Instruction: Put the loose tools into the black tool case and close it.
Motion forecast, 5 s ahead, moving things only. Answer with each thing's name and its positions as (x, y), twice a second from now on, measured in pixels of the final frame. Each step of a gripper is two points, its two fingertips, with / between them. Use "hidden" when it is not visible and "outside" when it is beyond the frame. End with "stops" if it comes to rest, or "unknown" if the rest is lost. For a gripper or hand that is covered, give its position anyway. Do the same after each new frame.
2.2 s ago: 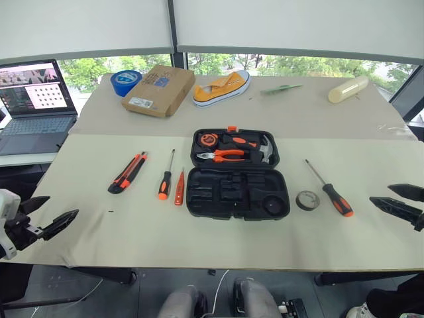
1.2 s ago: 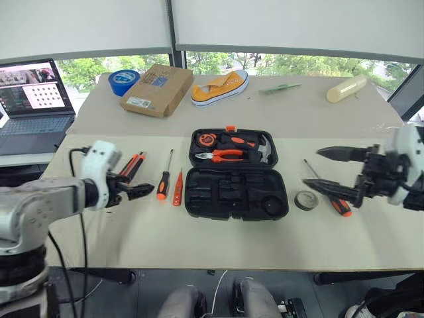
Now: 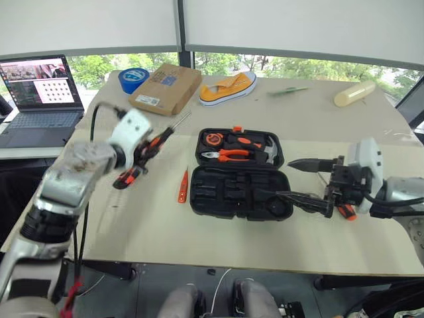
small black and orange screwdriver: (163, 136) (221, 168) (231, 173) (234, 173) (234, 173) (234, 173) (234, 173) (232, 173) (230, 174) stops
large black and orange screwdriver: (337, 195) (337, 195) (342, 198) (343, 198) (343, 198) (343, 198) (343, 198) (341, 197) (338, 196) (335, 195) (306, 188)
left gripper: (159, 149)/(153, 142) (201, 174)/(201, 165) (215, 177)/(214, 170) (214, 169)/(214, 162) (218, 166)/(218, 161) (223, 173)/(222, 169) (228, 161)/(226, 153) (224, 171)/(223, 154) (216, 187)/(217, 161) (210, 199)/(211, 166) (202, 201)/(202, 169)
right gripper: (275, 193)/(287, 164) (286, 189)/(300, 162) (285, 186)/(302, 160) (284, 185)/(302, 160) (285, 184)/(303, 160) (286, 185)/(304, 162) (308, 189)/(332, 170) (319, 195)/(342, 182) (327, 202)/(346, 195) (336, 207)/(348, 204) (312, 199)/(320, 192)

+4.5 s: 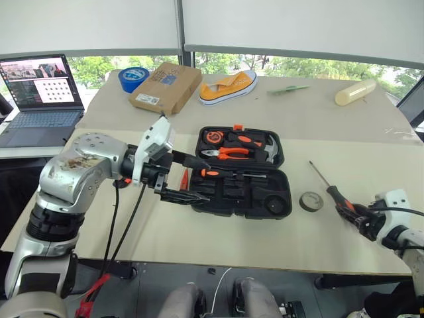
large black and orange screwdriver: (335, 195) (306, 188) (277, 182) (257, 179) (253, 181) (252, 182) (251, 182) (253, 182) (256, 182) stops
left gripper: (210, 199)/(211, 166) (202, 201)/(202, 169) (193, 204)/(193, 171) (189, 203)/(188, 172) (190, 199)/(189, 169) (191, 197)/(189, 168) (188, 194)/(184, 165) (155, 194)/(140, 173) (154, 186)/(136, 177) (180, 180)/(165, 174) (193, 184)/(182, 176)
right gripper: (336, 207)/(348, 204) (312, 199)/(320, 192) (289, 191)/(292, 180) (272, 186)/(271, 172) (262, 181)/(261, 168) (249, 177)/(251, 170) (246, 173)/(248, 169) (257, 169)/(262, 150) (264, 178)/(271, 145) (259, 179)/(270, 148) (256, 181)/(268, 151)

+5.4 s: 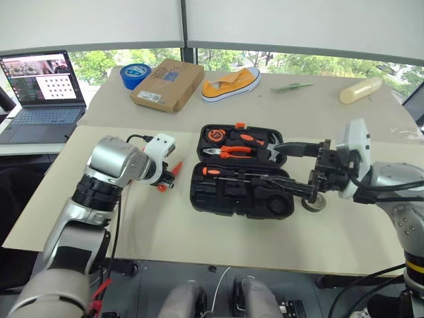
orange voltage tester pen: (170, 177) (184, 154) (210, 170) (222, 181) (225, 184) (225, 184) (224, 184) (223, 184) (219, 184) stops
left gripper: (174, 178)/(168, 174) (183, 160)/(179, 153) (206, 174)/(205, 167) (217, 184)/(217, 177) (221, 186)/(222, 180) (223, 182)/(223, 177) (225, 178)/(224, 175) (223, 182)/(222, 177) (191, 180)/(186, 173) (124, 189)/(102, 174) (140, 176)/(120, 161)
right gripper: (260, 178)/(273, 148) (280, 201)/(293, 174) (283, 201)/(299, 176) (283, 197)/(300, 172) (284, 194)/(301, 170) (284, 192)/(301, 169) (284, 191)/(301, 168) (280, 190)/(297, 167) (275, 187)/(291, 164) (259, 186)/(269, 158) (250, 187)/(258, 160)

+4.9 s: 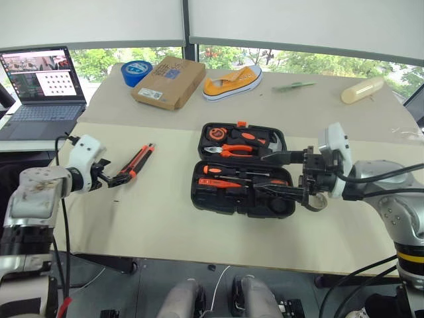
orange and black utility knife: (135, 164) (155, 157) (182, 149) (207, 181) (222, 197) stops
black electrical tape roll: (314, 201) (314, 201) (314, 201) (309, 198) stops
left gripper: (132, 177)/(111, 162) (156, 170)/(143, 155) (177, 163)/(171, 147) (195, 191)/(194, 175) (205, 204)/(205, 189) (208, 205)/(208, 188) (212, 197)/(214, 191) (215, 197)/(216, 193) (216, 199)/(217, 195) (215, 176)/(215, 165) (208, 197)/(209, 166)
right gripper: (253, 186)/(260, 158) (255, 185)/(265, 158) (260, 182)/(274, 157) (276, 194)/(292, 169) (283, 203)/(299, 177) (281, 199)/(298, 175) (280, 199)/(297, 175) (280, 199)/(296, 175) (280, 198)/(297, 174) (306, 200)/(325, 181) (314, 213)/(333, 193)

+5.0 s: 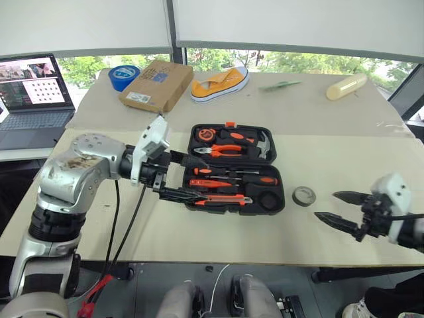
small black and orange screwdriver: (222, 172) (222, 172) (222, 172) (222, 172) (222, 172) (222, 172) (222, 172) (223, 174) (224, 181) (226, 192) (227, 195)
large black and orange screwdriver: (250, 180) (250, 180) (250, 180) (250, 180) (250, 180) (250, 180) (250, 180) (251, 183) (254, 189) (257, 201) (257, 204)
orange voltage tester pen: (213, 184) (213, 184) (213, 184) (213, 184) (213, 184) (213, 184) (213, 184) (214, 187) (216, 195) (217, 208) (217, 211)
orange and black utility knife: (221, 200) (221, 200) (221, 200) (221, 200) (221, 200) (221, 200) (221, 200) (222, 204) (225, 212) (228, 226) (228, 229)
black electrical tape roll: (306, 197) (306, 197) (299, 176) (280, 194) (276, 197) (273, 200) (272, 201) (273, 204) (278, 211) (282, 225) (283, 228)
black plastic tool case: (235, 170) (235, 170) (235, 170) (235, 170) (235, 170) (235, 170) (235, 170) (236, 173) (238, 180) (240, 192) (240, 194)
left gripper: (208, 197)/(209, 166) (209, 205)/(208, 172) (207, 207)/(207, 174) (207, 207)/(207, 174) (207, 206)/(206, 173) (206, 204)/(206, 172) (197, 194)/(195, 169) (184, 184)/(181, 173) (186, 195)/(185, 189) (186, 208)/(186, 203) (187, 175)/(172, 166)
right gripper: (314, 213)/(333, 193) (289, 211)/(301, 194) (286, 182)/(295, 177) (266, 203)/(275, 197) (264, 213)/(274, 200) (263, 223)/(273, 203) (279, 202)/(286, 188) (300, 177)/(304, 172) (292, 192)/(294, 188) (295, 206)/(295, 203) (301, 166)/(314, 158)

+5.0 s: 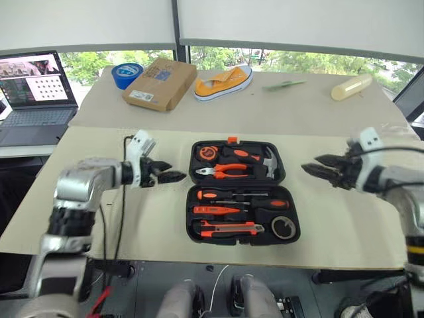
small black and orange screwdriver: (227, 195) (223, 195) (222, 197) (221, 198) (221, 198) (224, 178) (222, 175) (221, 176) hidden hidden hidden
large black and orange screwdriver: (257, 204) (254, 204) (252, 205) (252, 207) (252, 207) (253, 184) (252, 181) (252, 184) hidden hidden hidden
orange voltage tester pen: (217, 211) (215, 212) (213, 213) (211, 214) (211, 214) (217, 193) (215, 189) (213, 189) hidden hidden hidden
orange and black utility knife: (228, 229) (225, 231) (223, 232) (222, 233) (222, 233) (228, 209) (226, 206) (223, 205) hidden hidden hidden
black electrical tape roll: (283, 228) (281, 228) (278, 230) (278, 232) (278, 232) (279, 204) (277, 201) (274, 205) hidden hidden hidden
black plastic tool case: (240, 194) (238, 195) (236, 195) (235, 197) (235, 197) (237, 168) (238, 162) (240, 173) (244, 195) (247, 192) (251, 191)
left gripper: (187, 175)/(172, 166) (197, 163)/(196, 158) (189, 164)/(189, 158) (189, 164)/(189, 158) (189, 164)/(189, 158) (188, 154)/(189, 138) (188, 144)/(187, 136) (177, 158)/(172, 148) (155, 192)/(139, 174) (188, 180)/(182, 172) (207, 174)/(206, 170)
right gripper: (301, 166)/(314, 158) (276, 159)/(277, 156) (275, 160)/(277, 156) (271, 162)/(273, 159) (274, 166)/(275, 162) (276, 141)/(278, 136) (281, 140)/(284, 136) (290, 178)/(292, 172) (296, 256)/(298, 246) (281, 225)/(283, 220) (287, 213)/(289, 211)

